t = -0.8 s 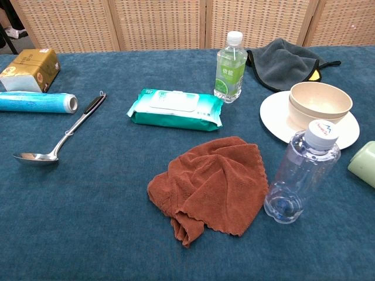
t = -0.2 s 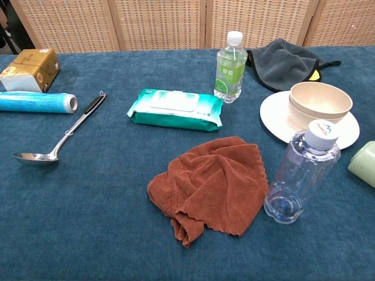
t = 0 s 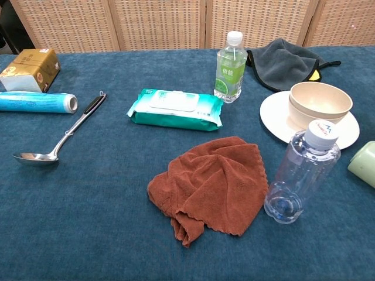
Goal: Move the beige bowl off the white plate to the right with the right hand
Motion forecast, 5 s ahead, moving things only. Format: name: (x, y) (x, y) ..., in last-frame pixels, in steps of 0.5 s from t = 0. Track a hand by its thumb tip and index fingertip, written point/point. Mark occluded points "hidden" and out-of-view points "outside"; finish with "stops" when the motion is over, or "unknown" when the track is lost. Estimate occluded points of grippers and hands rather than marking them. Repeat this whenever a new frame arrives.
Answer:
beige bowl: (320, 104) (320, 104) (320, 104) (320, 104) (316, 102) (319, 74) (341, 53) (373, 63) (374, 93) stops
right robot hand: outside (365, 108)/(354, 90) (339, 115)/(329, 102) (334, 121)/(325, 108) (329, 119)/(329, 112) (333, 93)/(333, 85) (335, 77)/(336, 68) outside outside outside outside

